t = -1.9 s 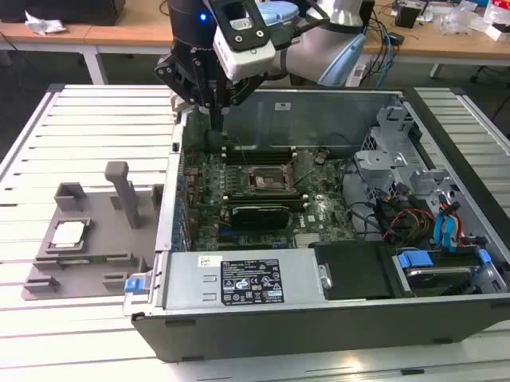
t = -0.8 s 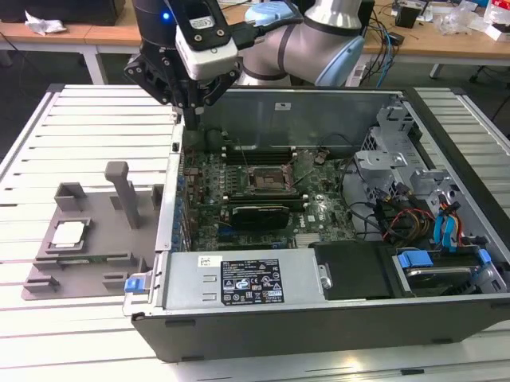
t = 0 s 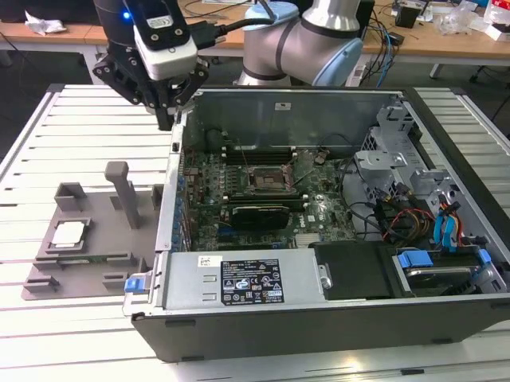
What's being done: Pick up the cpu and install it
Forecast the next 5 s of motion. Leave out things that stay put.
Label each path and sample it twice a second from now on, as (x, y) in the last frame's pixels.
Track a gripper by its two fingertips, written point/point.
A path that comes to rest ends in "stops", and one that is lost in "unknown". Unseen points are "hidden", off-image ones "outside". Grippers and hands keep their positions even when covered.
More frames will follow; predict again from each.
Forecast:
gripper: (174, 143)/(174, 143) (163, 143)/(163, 143) (152, 144)/(151, 144) (139, 144)/(139, 144) (129, 144)/(128, 144) (119, 145)/(119, 145) (106, 145)/(105, 145) (98, 145)/(97, 145) (88, 146)/(87, 146) (80, 146)/(79, 146) (69, 146)/(69, 146)

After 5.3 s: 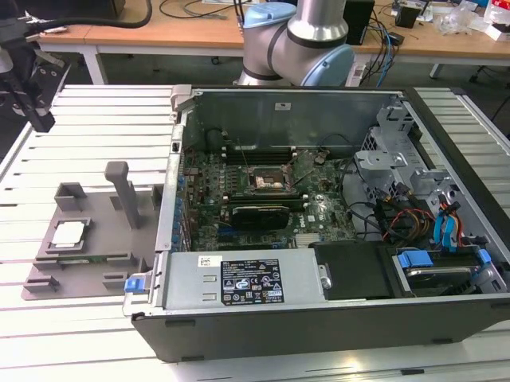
gripper: (64, 147)/(64, 147) (54, 147)/(53, 147) (44, 147)/(43, 147) (35, 148)/(34, 148) (26, 148)/(26, 148) (18, 148)/(18, 148) (7, 149)/(7, 149) (4, 149)/(3, 149) (27, 152)/(26, 152) (37, 159)/(36, 159) (41, 161)/(41, 161)

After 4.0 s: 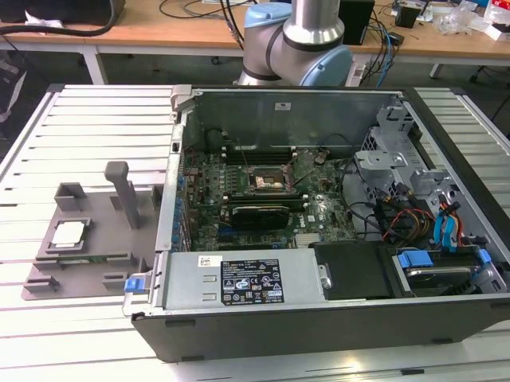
gripper: (27, 152)/(26, 152) (37, 159)/(36, 159) (41, 161)/(41, 161) (41, 161)/(41, 161) (41, 161)/(41, 161) (51, 161)/(32, 161) (61, 160)/(19, 158) (64, 161)/(18, 159) (66, 165)/(21, 164) (68, 168)/(23, 167) (70, 172)/(26, 171)

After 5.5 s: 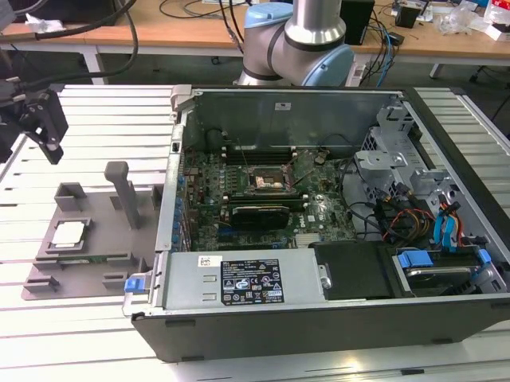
gripper: (72, 174)/(28, 173) (73, 177)/(30, 176) (74, 179)/(31, 178) (76, 182)/(34, 181) (77, 185)/(35, 184) (79, 188)/(37, 187) (79, 190)/(36, 193) (79, 191)/(36, 193) (75, 192)/(42, 194) stops

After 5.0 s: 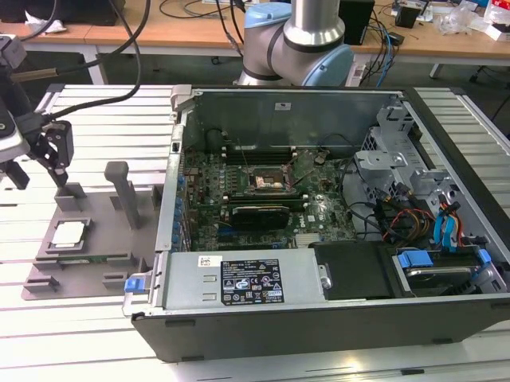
gripper: (76, 195)/(44, 197) (78, 197)/(46, 199) (78, 198)/(46, 200) (80, 200)/(48, 202) (80, 201)/(49, 204) (82, 203)/(50, 205) (82, 205)/(51, 207) (84, 206)/(53, 208) (86, 210)/(55, 212) stops

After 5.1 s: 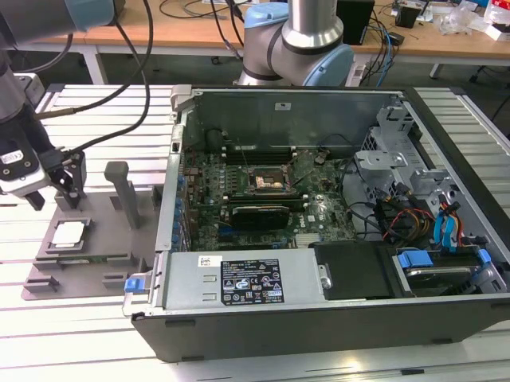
gripper: (87, 213)/(57, 215) (88, 214)/(58, 216) (89, 215)/(59, 217) (90, 217)/(60, 219) (90, 218)/(61, 220) (89, 221)/(59, 223) (87, 224)/(57, 226) (85, 225)/(56, 227) stops

